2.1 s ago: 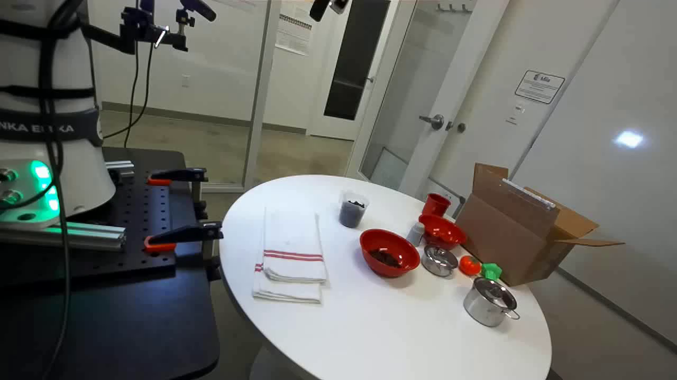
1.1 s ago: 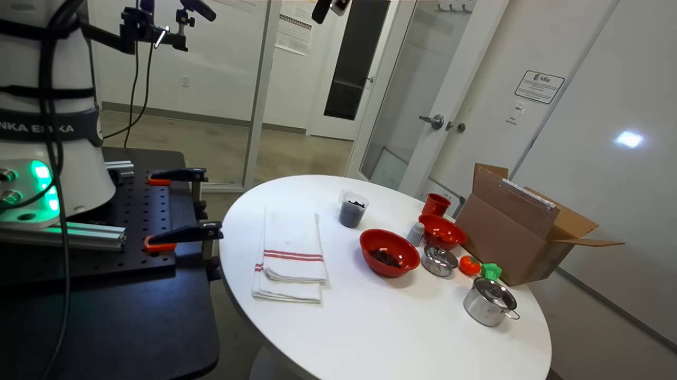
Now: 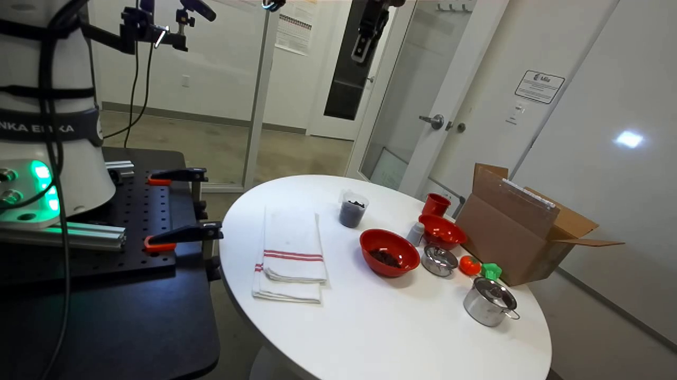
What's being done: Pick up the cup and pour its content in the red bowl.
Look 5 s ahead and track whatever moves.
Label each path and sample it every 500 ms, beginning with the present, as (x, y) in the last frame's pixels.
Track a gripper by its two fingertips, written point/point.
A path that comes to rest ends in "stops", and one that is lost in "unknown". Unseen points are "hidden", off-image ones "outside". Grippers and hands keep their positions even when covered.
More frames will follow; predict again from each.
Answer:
gripper: (360, 62)/(363, 69) (356, 74)/(372, 85) (360, 95)/(382, 106) (360, 119)/(378, 130) (361, 117)/(380, 129) (360, 119)/(380, 131) (360, 120)/(382, 132) (362, 126)/(383, 136) (359, 143)/(380, 153) (353, 153)/(374, 160) (351, 152)/(372, 159)

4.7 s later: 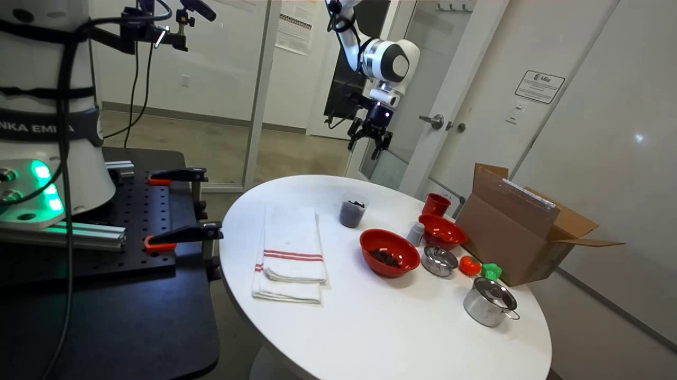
gripper: (352, 153)/(374, 160) (345, 155)/(366, 160) (335, 175)/(357, 179) (335, 184)/(358, 191) (332, 177)/(356, 185) (329, 184)/(353, 192) (333, 184)/(357, 191) (337, 186)/(359, 191) (336, 198)/(351, 202) (339, 199)/(350, 202) (341, 191)/(358, 195)

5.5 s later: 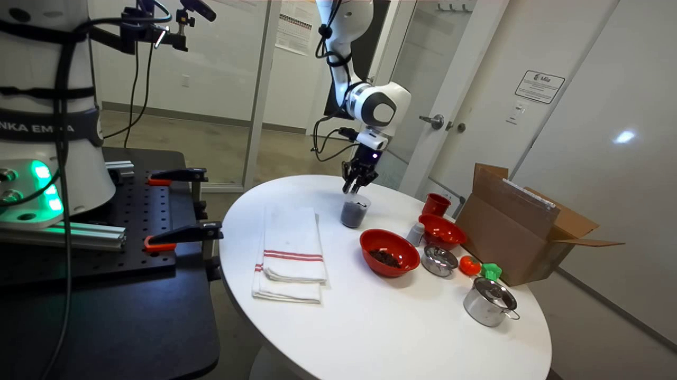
clear plastic cup with dark beans: (354, 210) (357, 207) (364, 197) (366, 202) (381, 196) (380, 195) (380, 200) (399, 201) (414, 197) stops
gripper: (346, 193)/(352, 195) (349, 189)/(355, 191) (358, 181)/(365, 182) (359, 184)/(367, 186) (374, 174)/(381, 176) (369, 174)/(377, 175) (374, 178)/(382, 180) (392, 179)/(400, 181) (412, 176)/(421, 177) stops

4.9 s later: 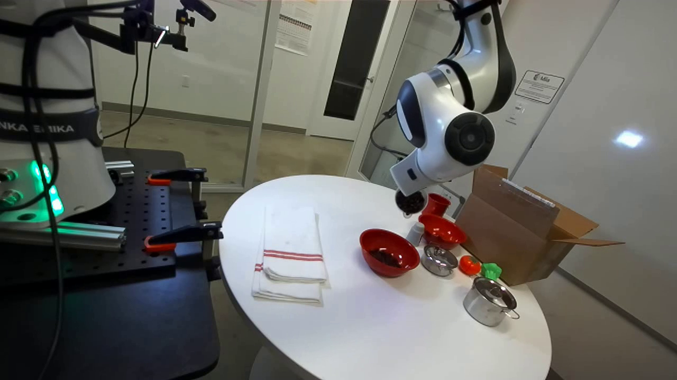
clear plastic cup with dark beans: (411, 196) (415, 195) (418, 193) (418, 191) (416, 191) (403, 190) (389, 190) (385, 186) (382, 186) (380, 193) (376, 205)
gripper: (409, 175)/(418, 177) (411, 174)/(420, 176) (415, 170)/(424, 172) (416, 168)/(425, 171) (416, 166)/(426, 168) (410, 166)/(420, 169) (389, 167)/(397, 170) (380, 162)/(388, 164) (374, 166)/(381, 168) (370, 175)/(376, 177) (367, 189)/(373, 190)

